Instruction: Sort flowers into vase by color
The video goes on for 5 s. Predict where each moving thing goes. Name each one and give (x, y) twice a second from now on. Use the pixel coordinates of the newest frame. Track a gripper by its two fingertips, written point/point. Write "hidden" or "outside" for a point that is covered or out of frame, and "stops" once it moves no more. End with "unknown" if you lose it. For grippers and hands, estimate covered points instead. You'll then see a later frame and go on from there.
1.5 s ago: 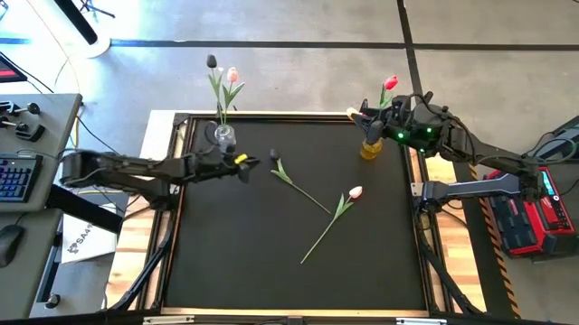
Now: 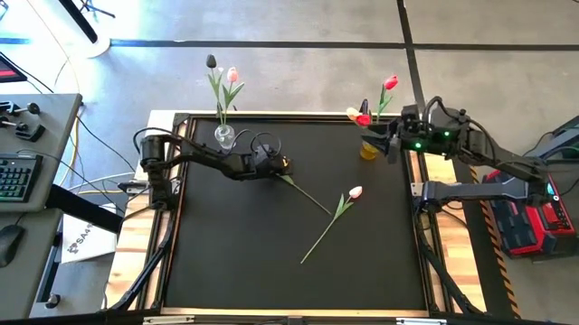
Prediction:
black tulip: (299, 183) (296, 187) (293, 190) (292, 191) (297, 182) (279, 159) (244, 128) (227, 114) (223, 111) (218, 103) (215, 95)
left gripper: (286, 170)/(277, 179) (285, 172)/(278, 178) (283, 174)/(279, 178) (285, 172)/(282, 175) (298, 158)/(297, 160) (280, 136)/(280, 139) (242, 110)/(244, 112) (223, 98)/(225, 101) (217, 95)/(219, 98) (213, 86)/(215, 89) (210, 77)/(212, 80)
right gripper: (361, 137)/(366, 125) (365, 139)/(370, 126) (369, 140)/(374, 127) (372, 140)/(378, 126) (375, 130)/(383, 118) (372, 124)/(382, 114) (367, 122)/(377, 112) (363, 120)/(373, 111) stops

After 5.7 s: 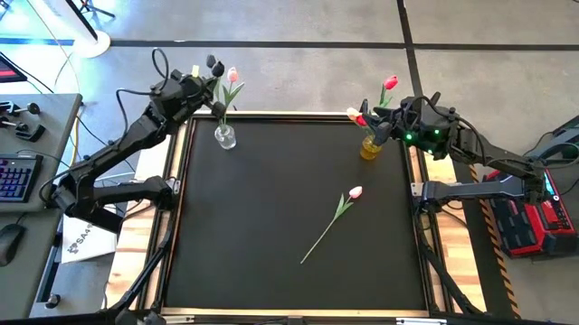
pale pink tulip: (333, 222) (333, 222) (333, 222) (333, 222) (333, 222) (333, 222) (333, 222) (333, 222) (333, 222) (333, 222) (335, 207)
left gripper: (216, 78)/(218, 80) (216, 89)/(218, 92) (210, 88)/(217, 97) (241, 114)/(246, 125) (272, 140)/(275, 152) (294, 157)/(297, 169) (320, 188)/(322, 203) (321, 217)/(330, 227) (321, 225)/(329, 232) (323, 229)/(328, 234) (328, 213)/(330, 216)
right gripper: (362, 115)/(373, 107) (361, 119)/(370, 112) (361, 120)/(370, 112) (362, 126)/(370, 118) (363, 131)/(369, 124) (362, 134)/(371, 124) (389, 134)/(395, 121) (391, 148)/(396, 135) (389, 153)/(393, 140) (387, 156)/(391, 143) (388, 161)/(390, 148)

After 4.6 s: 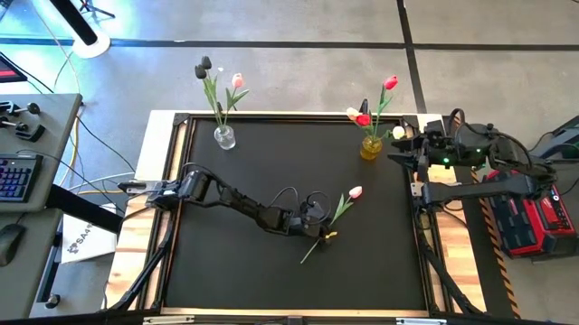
pale pink tulip: (333, 222) (336, 203) (339, 184) (340, 154) (344, 162) (348, 172) (340, 186) (337, 190) (326, 162) (283, 130) (233, 99)
left gripper: (324, 230)/(327, 234) (328, 209)/(331, 212) (333, 188)/(335, 190) (334, 159)/(336, 162) (337, 167)/(338, 170) (338, 175)/(339, 178) (338, 192)/(339, 195) (338, 196)/(339, 199) (324, 166)/(325, 168) (284, 132)/(286, 135) (237, 100)/(240, 103)
right gripper: (387, 156)/(391, 144) (388, 162)/(390, 149) (389, 167)/(389, 155) (380, 152)/(376, 139) (365, 152)/(370, 143) (357, 157)/(365, 151) (345, 173)/(352, 169) (343, 177)/(349, 173) (359, 144)/(364, 130) (356, 134)/(361, 120) (348, 132)/(353, 120)

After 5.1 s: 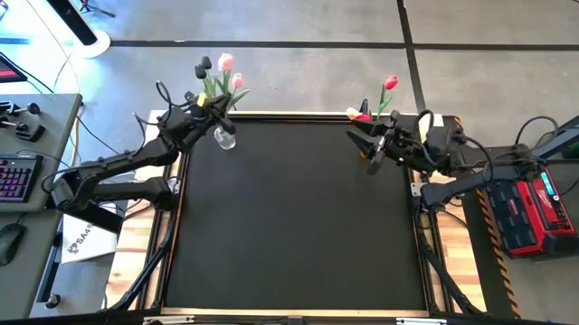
pale pink tulip: (223, 93) (217, 90) (214, 97) (214, 106) stops
left gripper: (228, 94)/(231, 97) (220, 90)/(223, 93) (216, 97)/(219, 99) (218, 103)/(221, 106) (215, 106)/(223, 112) (221, 109)/(228, 119) (243, 130)/(246, 136) (248, 141)/(248, 144) (245, 150)/(245, 151) (240, 157)/(240, 159) (234, 163)/(234, 165)
right gripper: (346, 132)/(351, 120) (343, 130)/(349, 121) (345, 129)/(350, 120) (345, 127)/(350, 118) (343, 131)/(349, 122) (340, 145)/(345, 136) (342, 168)/(342, 164) (360, 164)/(360, 161) (369, 166)/(369, 163) (375, 169)/(375, 167) (373, 173)/(373, 171)

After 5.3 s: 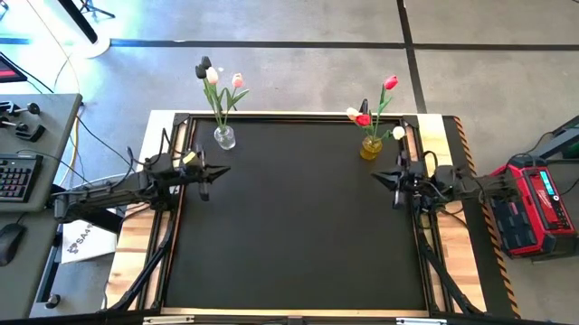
left gripper: (230, 167)/(230, 169) (233, 174)/(233, 176) (233, 178)/(233, 180) (230, 181)/(230, 183) (227, 182)/(227, 184) (228, 178)/(228, 180) stops
right gripper: (371, 175)/(371, 173) (366, 178)/(366, 176) (367, 176)/(367, 174) (367, 178)/(367, 176) (368, 179)/(368, 178) (366, 187)/(366, 185) stops

